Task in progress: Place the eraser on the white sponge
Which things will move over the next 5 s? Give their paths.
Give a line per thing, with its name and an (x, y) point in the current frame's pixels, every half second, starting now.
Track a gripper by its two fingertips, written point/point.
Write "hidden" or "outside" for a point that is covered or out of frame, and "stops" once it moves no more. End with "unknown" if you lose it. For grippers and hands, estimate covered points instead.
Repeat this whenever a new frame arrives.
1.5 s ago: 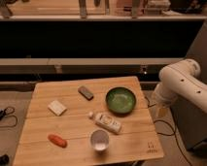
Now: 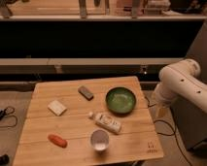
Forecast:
robot's right gripper: (159, 118)/(154, 98) (159, 118)/(154, 98) (146, 111)/(140, 89) (137, 103)/(130, 82) (128, 98)/(120, 79) (119, 95)/(111, 78) (113, 94)/(104, 77) (108, 92)/(99, 76) (106, 92)/(96, 77) (98, 93)/(89, 78) (94, 94)/(84, 81)

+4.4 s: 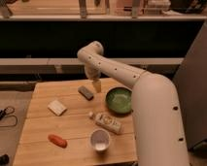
gray eraser: (86, 93) (86, 93) (86, 93) (86, 93) (85, 93) (85, 94) (86, 94) (85, 95) (84, 95) (82, 95) (81, 96)
robot's right gripper: (99, 93)/(90, 78) (95, 94)/(85, 80) (94, 94)/(83, 81) (93, 97)/(83, 85) (93, 100)/(83, 89) (92, 100)/(83, 90) (90, 97)/(86, 92) (90, 98)/(84, 92) (90, 99)/(82, 91) (88, 99)/(82, 92) (83, 96)/(82, 95)

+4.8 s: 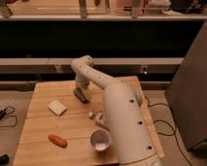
gray eraser: (81, 96) (80, 96) (79, 97) (78, 97) (77, 97) (75, 98) (74, 99) (74, 99) (73, 99) stops
robot's right gripper: (84, 97)/(81, 94) (83, 97)/(81, 94) (85, 100)/(77, 91) (86, 102)/(75, 91) (82, 100)/(77, 94) (78, 97)/(77, 96) (80, 101)/(74, 95) (82, 104)/(71, 93) (78, 102)/(71, 95) (75, 99)/(73, 97) (77, 103)/(70, 95)

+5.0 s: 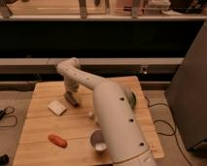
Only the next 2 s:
gray eraser: (71, 99) (70, 100) (68, 100) stops
robot's right gripper: (77, 103)/(70, 95) (75, 102)/(70, 96) (70, 99)/(70, 98) (74, 102)/(68, 96) (74, 104)/(65, 95)

